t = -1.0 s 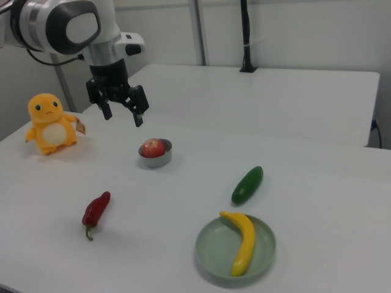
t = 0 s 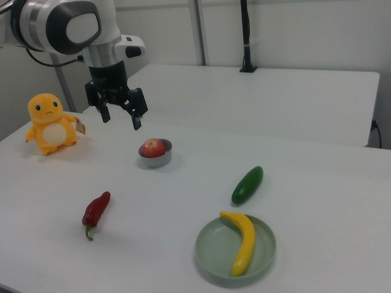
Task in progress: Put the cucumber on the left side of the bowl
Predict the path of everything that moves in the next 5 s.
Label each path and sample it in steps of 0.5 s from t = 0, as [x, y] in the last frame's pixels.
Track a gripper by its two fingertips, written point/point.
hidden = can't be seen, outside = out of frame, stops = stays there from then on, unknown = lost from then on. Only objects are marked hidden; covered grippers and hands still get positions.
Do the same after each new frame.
green cucumber: [247, 185] [247, 185] [247, 185] [247, 185] [247, 185] [247, 185] [247, 185] [246, 184] [240, 180] [209, 156] [178, 133]
gripper: [138, 128]/[109, 122] [138, 131]/[109, 124] [138, 145]/[109, 138] [163, 156]/[133, 152] [224, 163]/[196, 159] [249, 175]/[223, 170] [255, 186]/[229, 181] [253, 190]/[234, 186] [251, 189]/[237, 187] [246, 164]/[232, 162] [192, 134]/[179, 132]

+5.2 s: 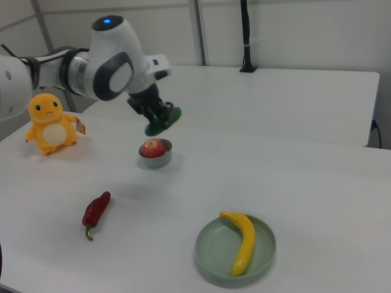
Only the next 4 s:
green cucumber: [163, 121] [120, 126] [122, 139] [124, 152] [125, 156] [127, 159] stops
gripper: [168, 126]/[155, 123] [124, 131]/[113, 128] [123, 145]/[113, 143] [126, 155]/[115, 154] [132, 162]/[121, 161] [135, 161]/[116, 159] [135, 161]/[115, 159] [134, 146]/[114, 144] [117, 127]/[98, 121]

